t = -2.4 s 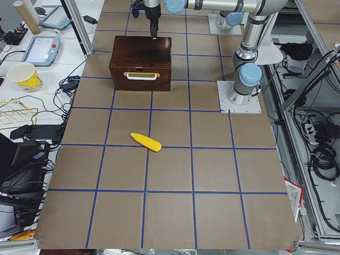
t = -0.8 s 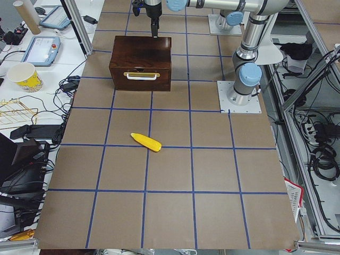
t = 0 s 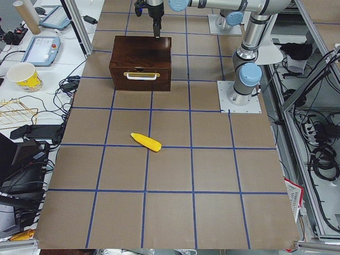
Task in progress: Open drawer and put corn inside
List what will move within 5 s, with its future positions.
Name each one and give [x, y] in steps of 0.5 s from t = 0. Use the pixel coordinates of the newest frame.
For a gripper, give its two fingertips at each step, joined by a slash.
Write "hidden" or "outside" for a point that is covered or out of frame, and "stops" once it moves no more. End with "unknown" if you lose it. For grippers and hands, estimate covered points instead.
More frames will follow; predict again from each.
robot's left gripper: [158, 41]/[159, 30] [158, 42]/[159, 31] [156, 44]/[156, 33] [149, 59]/[148, 47] [145, 75]/[146, 61] [139, 85]/[141, 71] [137, 89]/[139, 74] stops

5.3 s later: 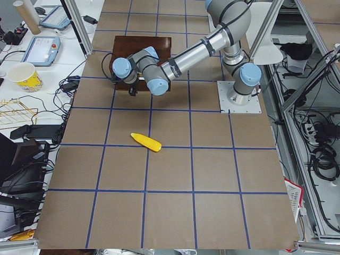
wooden drawer with white handle: [141, 73] [141, 74] [141, 74] [140, 75] [140, 76] [140, 78] [140, 79] [140, 81] [140, 82] [140, 84] [139, 85]
robot's left gripper: [136, 92]/[138, 78] [135, 93]/[137, 79] [135, 95]/[138, 81] [133, 97]/[137, 83] [132, 98]/[136, 84] [131, 100]/[136, 86] [131, 103]/[136, 89] [131, 105]/[136, 91] [130, 107]/[135, 93] [129, 109]/[134, 95] [129, 112]/[134, 97]

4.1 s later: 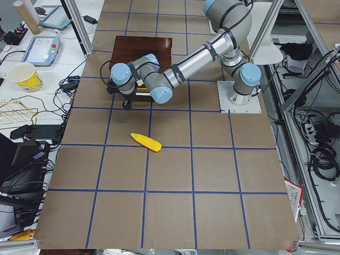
robot's left gripper: [130, 107]/[135, 93] [129, 109]/[134, 95] [129, 112]/[135, 98] [131, 112]/[136, 97] [133, 113]/[138, 98] [134, 127]/[142, 113] [137, 140]/[146, 126] [138, 145]/[148, 132] [140, 146]/[149, 134] [142, 147]/[150, 135] [145, 145]/[148, 139]

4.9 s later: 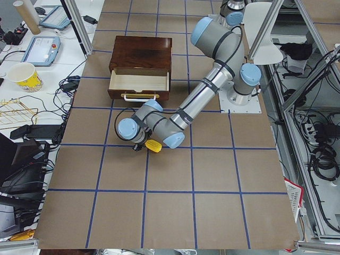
yellow corn cob: [147, 143] [141, 121] [135, 99] [133, 86] [134, 83] [135, 81] [136, 80] [137, 81] [137, 85] stops
robot's left gripper: [145, 145]/[149, 139] [140, 137]/[143, 131] [134, 106]/[135, 101] [130, 80]/[132, 76] [133, 78]/[134, 74] [134, 82]/[134, 78] [136, 83]/[137, 80] [137, 84]/[137, 80] [135, 87]/[137, 74] [135, 84]/[136, 71] [132, 74]/[132, 60]

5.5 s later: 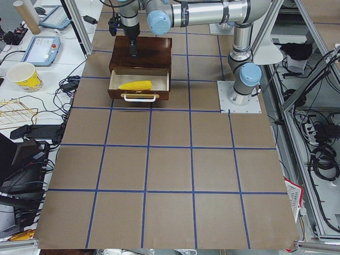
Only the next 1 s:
robot's left gripper: [135, 58]/[135, 46] [143, 51]/[144, 40] [151, 46]/[153, 35]

